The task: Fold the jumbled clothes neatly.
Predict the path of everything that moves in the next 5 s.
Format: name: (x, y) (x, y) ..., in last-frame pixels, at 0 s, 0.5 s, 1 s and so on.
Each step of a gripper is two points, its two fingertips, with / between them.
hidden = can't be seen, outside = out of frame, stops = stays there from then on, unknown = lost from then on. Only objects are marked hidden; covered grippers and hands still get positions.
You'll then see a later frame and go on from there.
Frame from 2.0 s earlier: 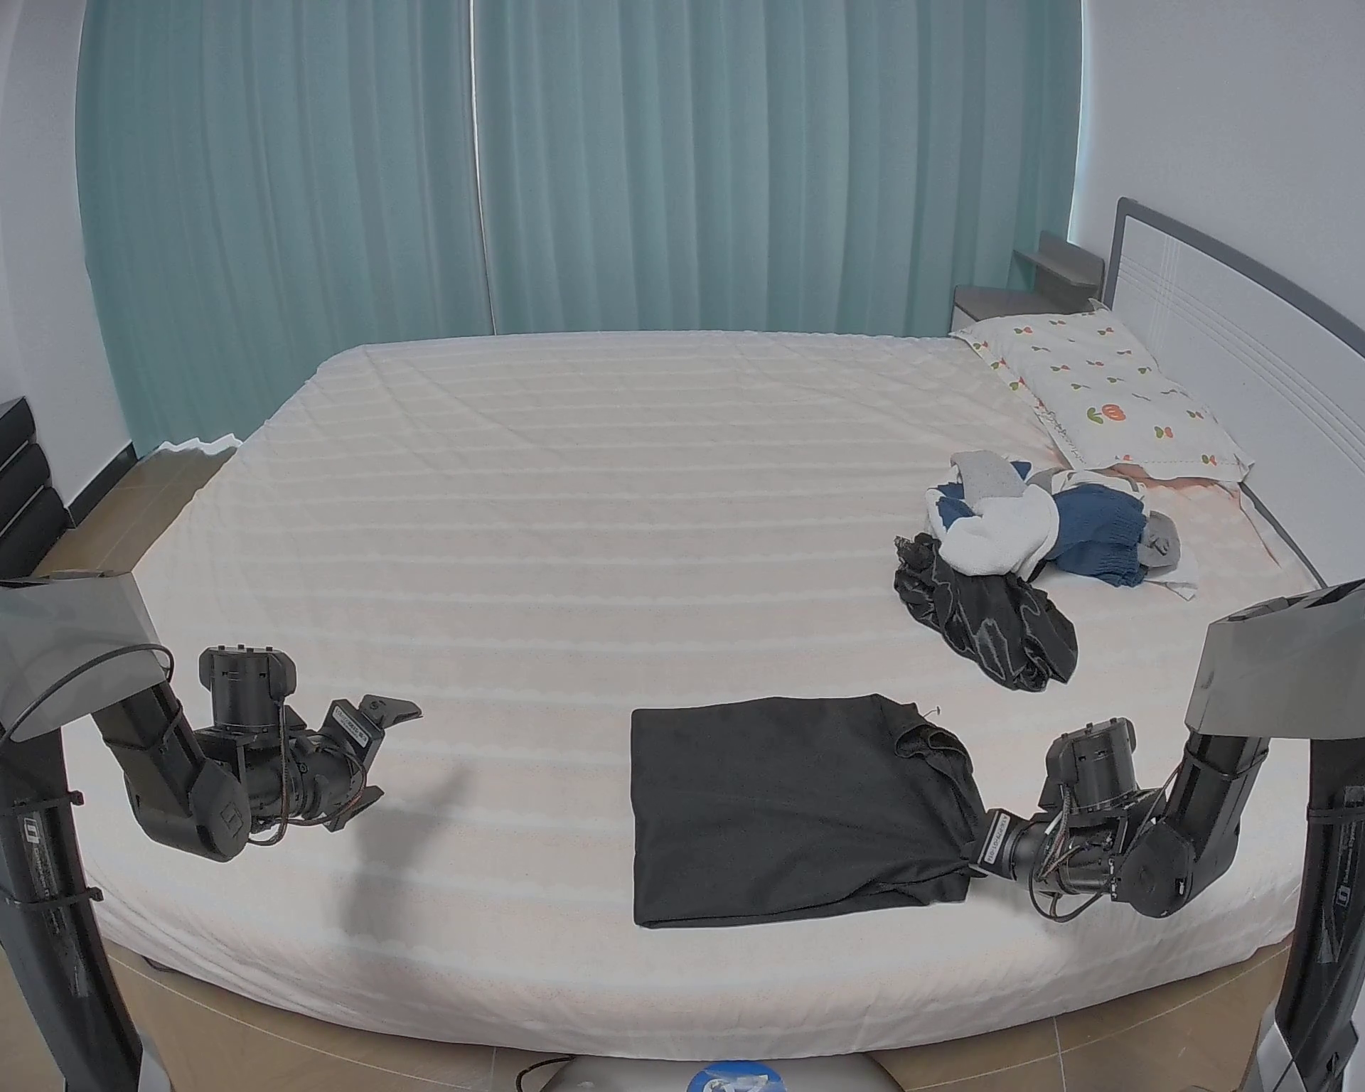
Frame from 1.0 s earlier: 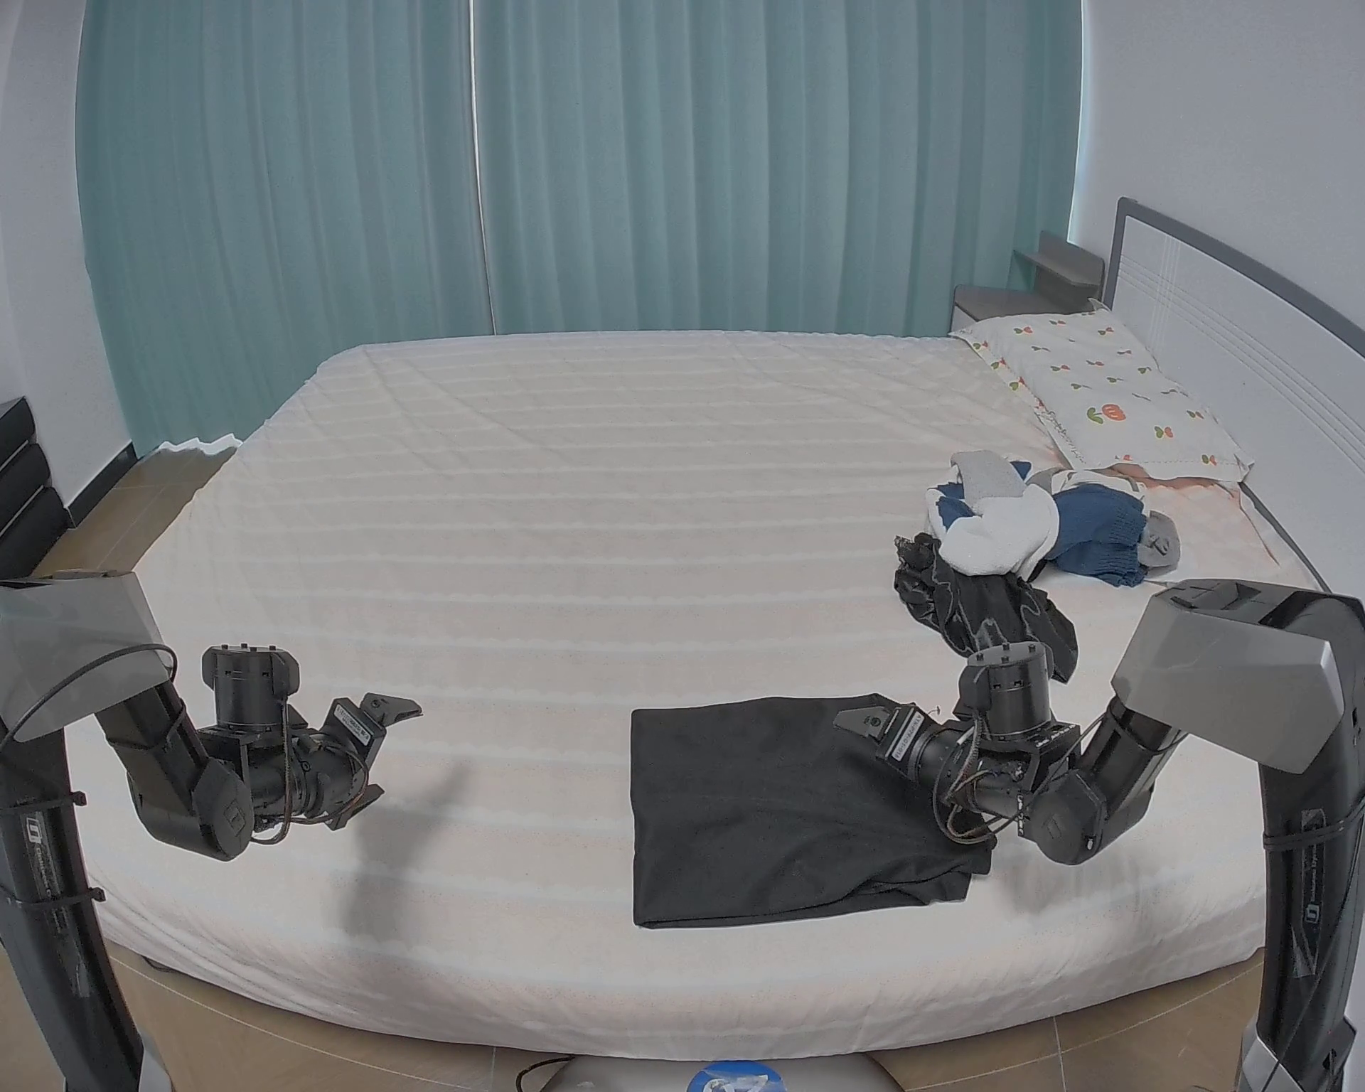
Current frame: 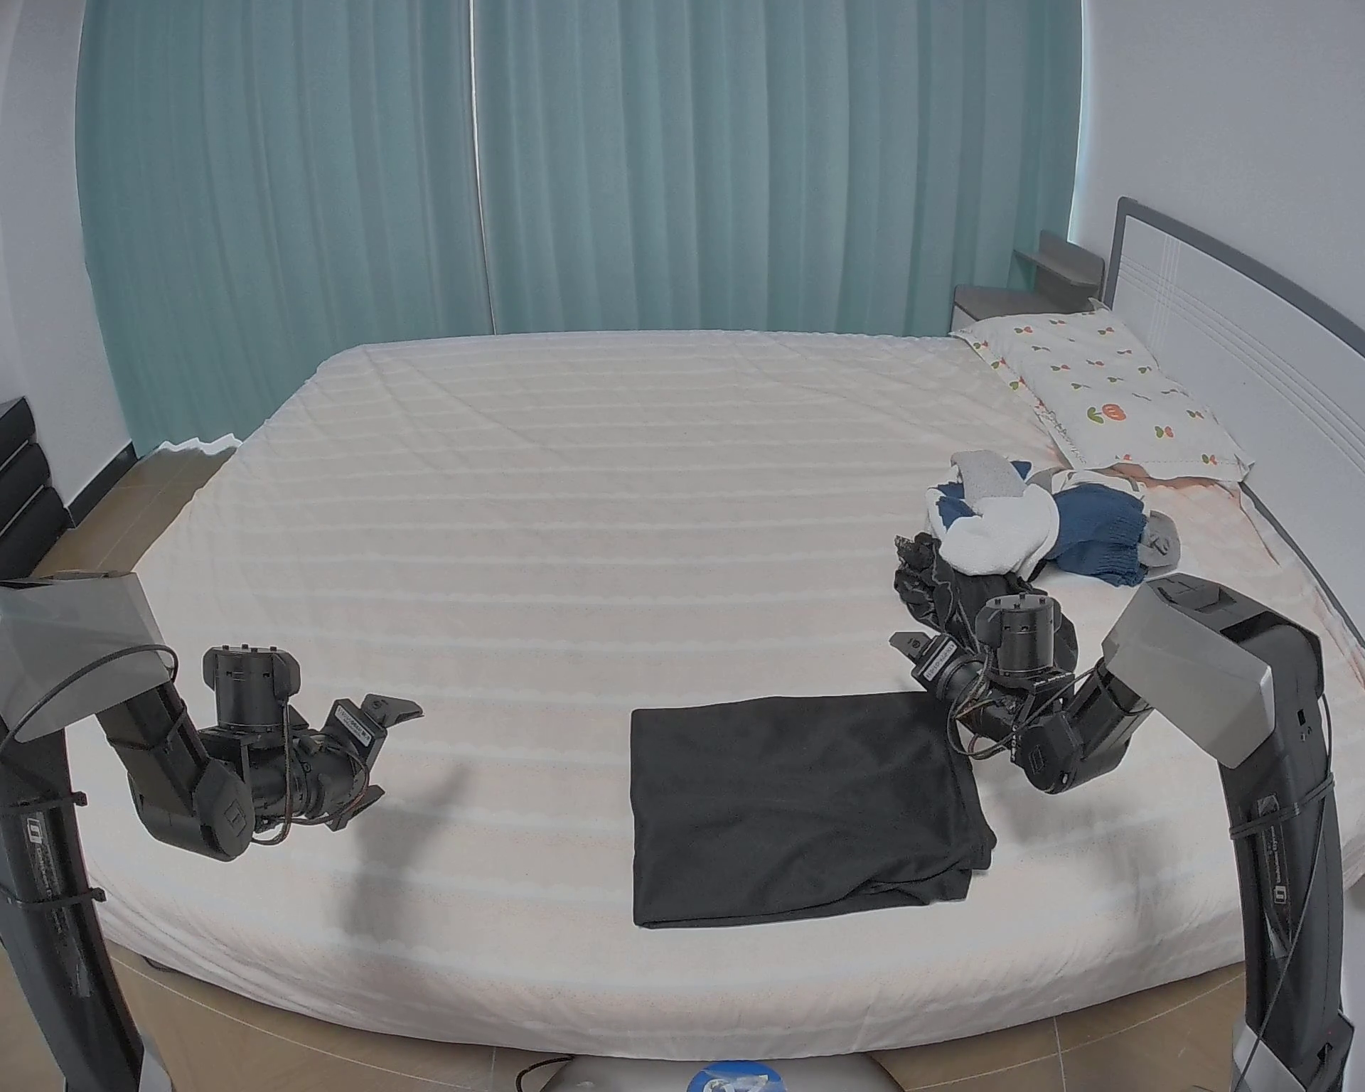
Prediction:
black folded trousers: (806, 808) (806, 808) (807, 808) (808, 808) (808, 808) (808, 810) (811, 810) (812, 810) (812, 810) (796, 812) (733, 818)
robot's left gripper: (381, 787)/(418, 710) (381, 786)/(418, 710) (381, 786)/(418, 710) (381, 787)/(418, 711) (381, 789)/(418, 713) (382, 789)/(419, 713) (382, 790)/(420, 713) (382, 789)/(419, 713) (384, 790)/(421, 714) (404, 790)/(444, 715) (424, 797)/(468, 723)
robot's right gripper: (902, 633)/(954, 686) (915, 670)/(956, 705) (954, 687)/(957, 691) (936, 709)/(988, 758) (945, 811)/(1005, 847) (981, 865)/(985, 867) (1000, 860)/(1003, 862) (1015, 867)/(1019, 868) (983, 834)/(1045, 861) (986, 812)/(1045, 845) (965, 809)/(1024, 847)

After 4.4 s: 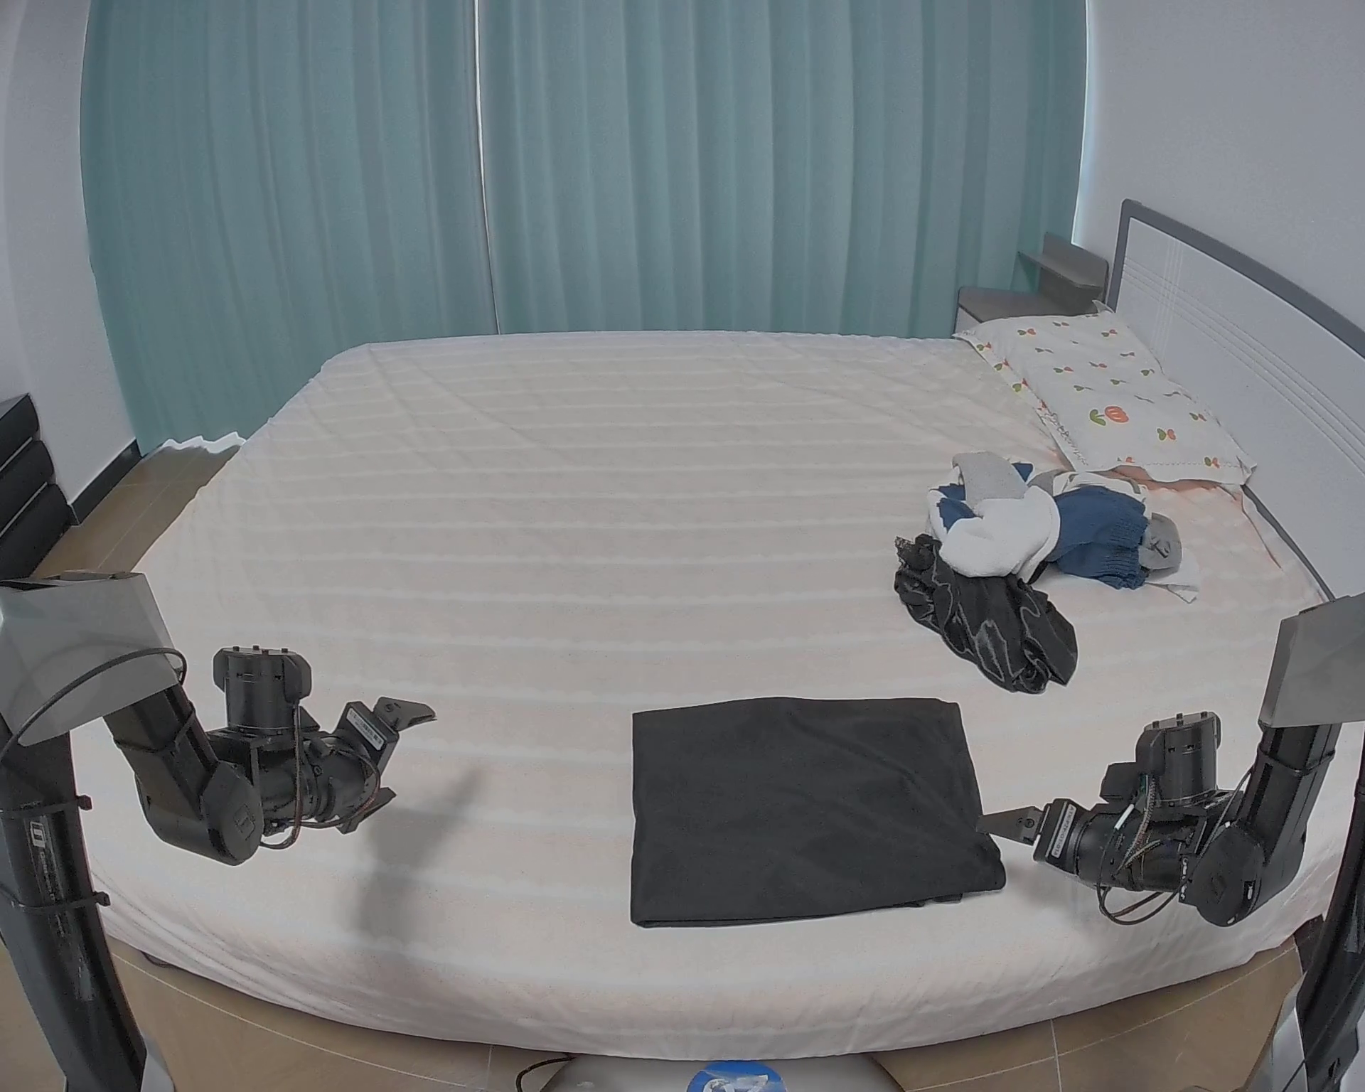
black folded trousers: (808, 810) (745, 817) (682, 823) (682, 823) (681, 825) (678, 826) (674, 828) (669, 830) (668, 834) (668, 841) (669, 848)
robot's left gripper: (395, 790)/(434, 714) (419, 794)/(462, 720) (441, 819)/(510, 771) (494, 815)/(570, 777) (526, 803)/(542, 796) (515, 794)/(520, 791) (507, 790)/(511, 787) (498, 799)/(502, 796) (495, 804)/(499, 801) (491, 809)/(495, 806) (464, 817)/(532, 767)
robot's right gripper: (987, 817)/(1047, 849) (972, 812)/(1032, 848) (946, 805)/(1008, 842) (943, 817)/(1005, 852) (943, 813)/(1004, 849) (945, 808)/(1005, 848) (944, 810)/(1003, 849) (946, 806)/(1006, 846) (943, 806)/(1003, 846) (938, 808)/(999, 847) (906, 830)/(971, 863)

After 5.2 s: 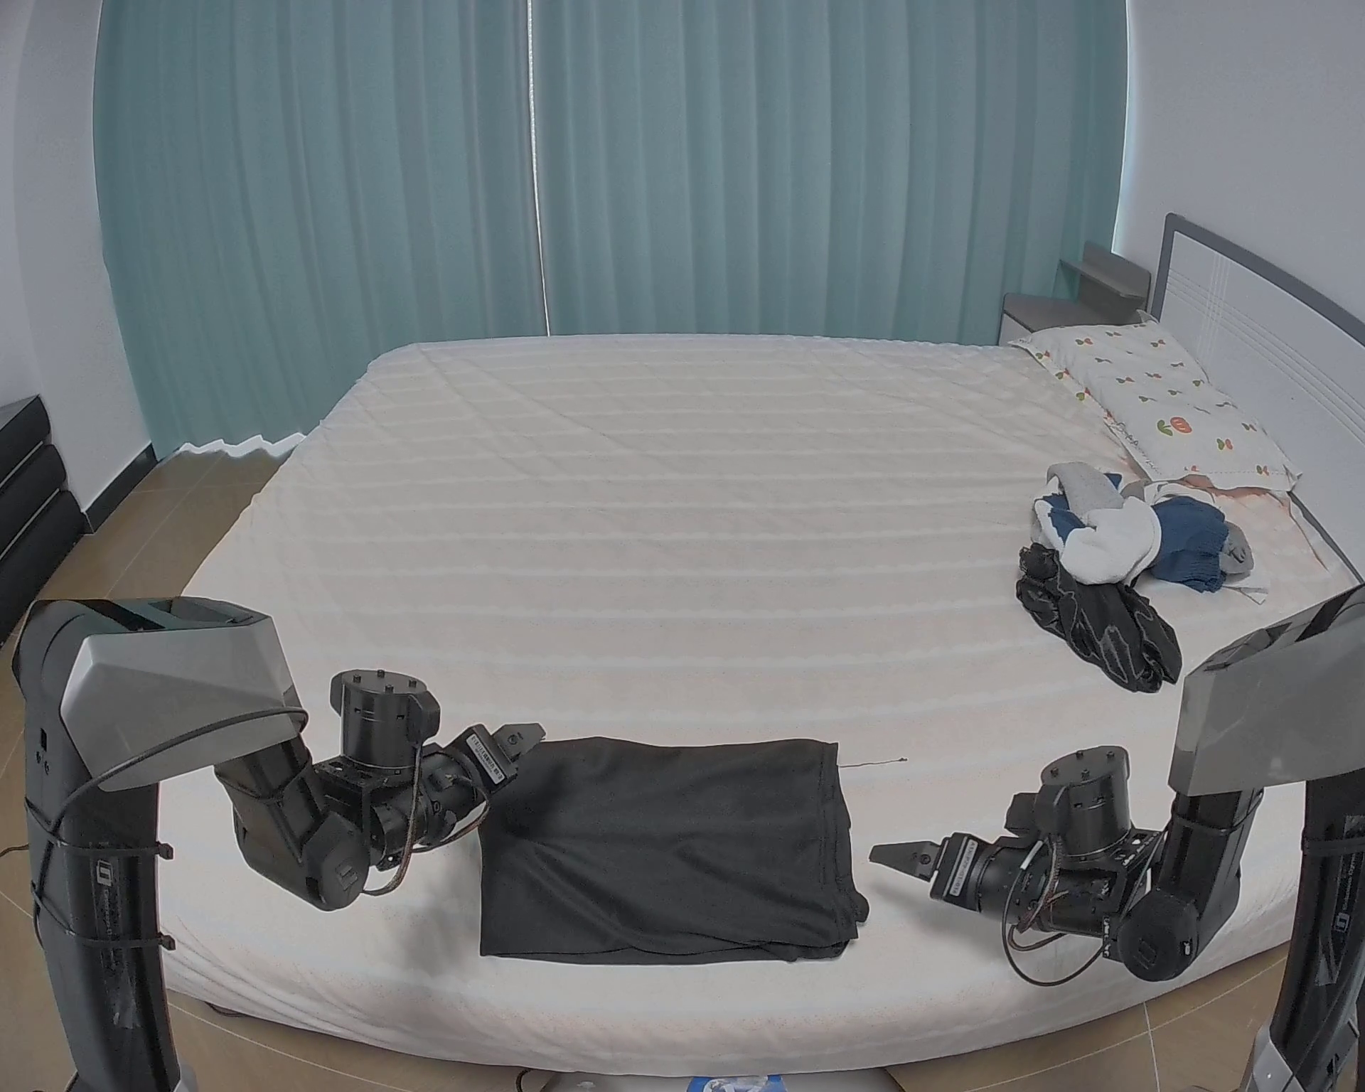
robot's left gripper: (473, 783)/(540, 731) (492, 768)/(558, 722) (515, 745)/(520, 742) (512, 739)/(515, 736) (497, 750)/(523, 730) (470, 770)/(529, 711) (464, 759)/(520, 699) stops
robot's right gripper: (879, 845)/(948, 873) (821, 864)/(897, 884) (812, 867)/(889, 886) (782, 905)/(837, 911) (809, 920)/(822, 921) (817, 853)/(903, 870) (803, 727)/(879, 762) (769, 715)/(844, 749) (813, 727)/(818, 730) (828, 716)/(832, 719) (831, 704)/(835, 707)

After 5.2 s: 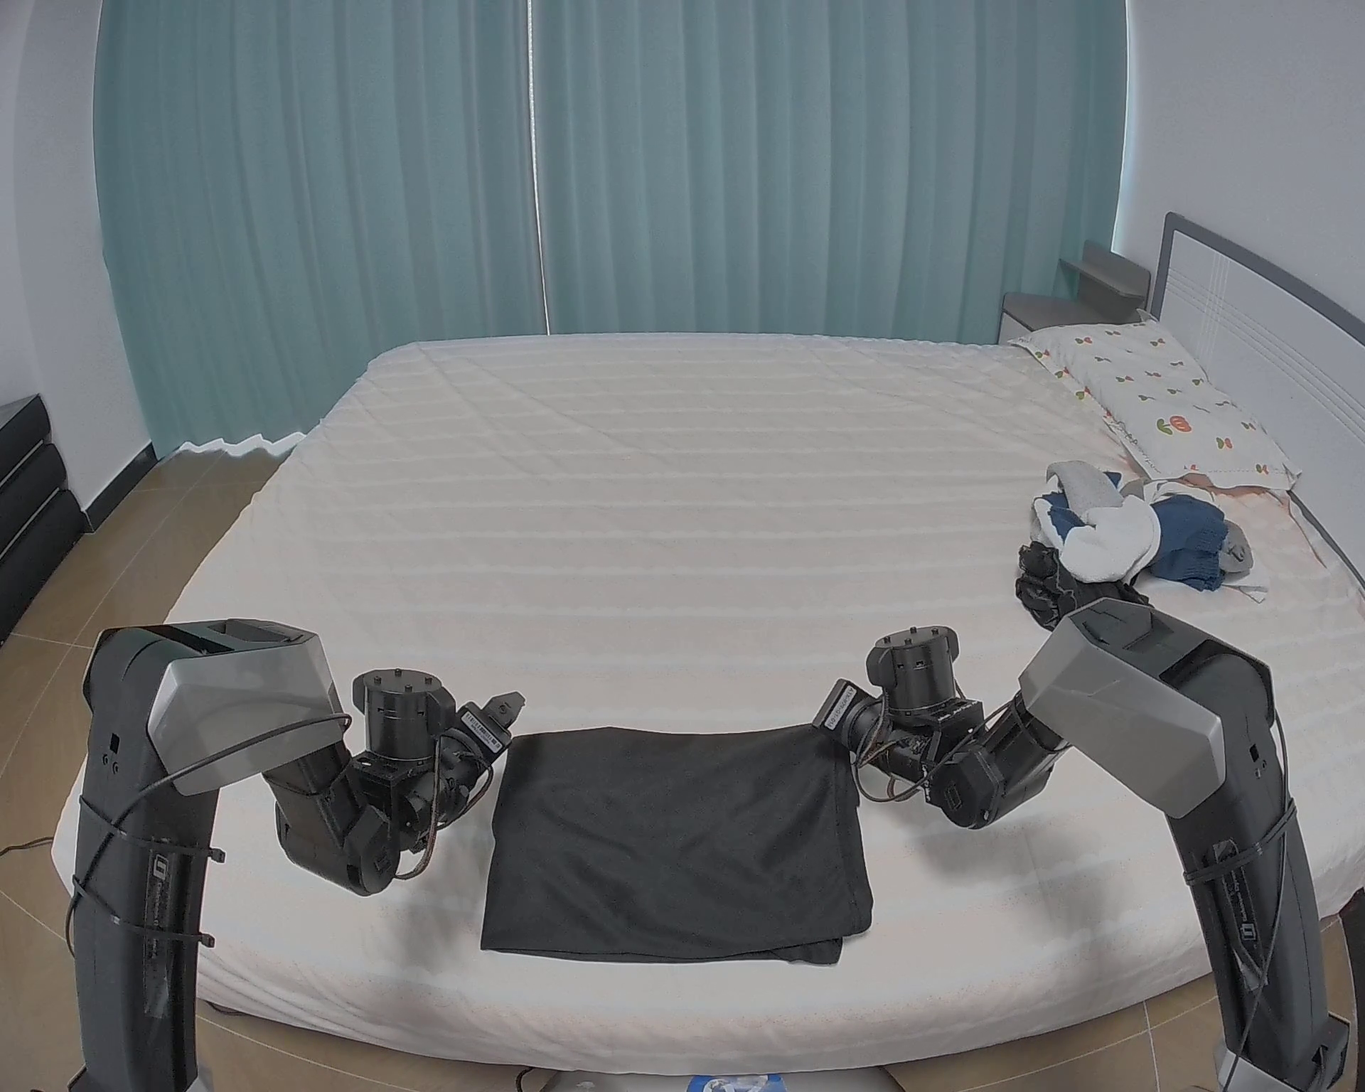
robot's left gripper: (463, 760)/(519, 699) (464, 760)/(519, 699) (460, 761)/(515, 699) (403, 698)/(464, 635) (262, 609)/(333, 544) (149, 648)/(218, 593) (74, 758)/(143, 735) (21, 822)/(91, 845) (5, 840)/(92, 887) (37, 886)/(137, 933) (5, 889)/(100, 913)
robot's right gripper: (834, 705)/(837, 707) (838, 708)/(843, 712) (851, 689)/(917, 736) (1014, 642)/(1081, 697) (1189, 669)/(1254, 701) (1269, 815)/(1334, 808) (1301, 908)/outside (1292, 911)/(1362, 861) (1272, 932)/(1348, 873) stops

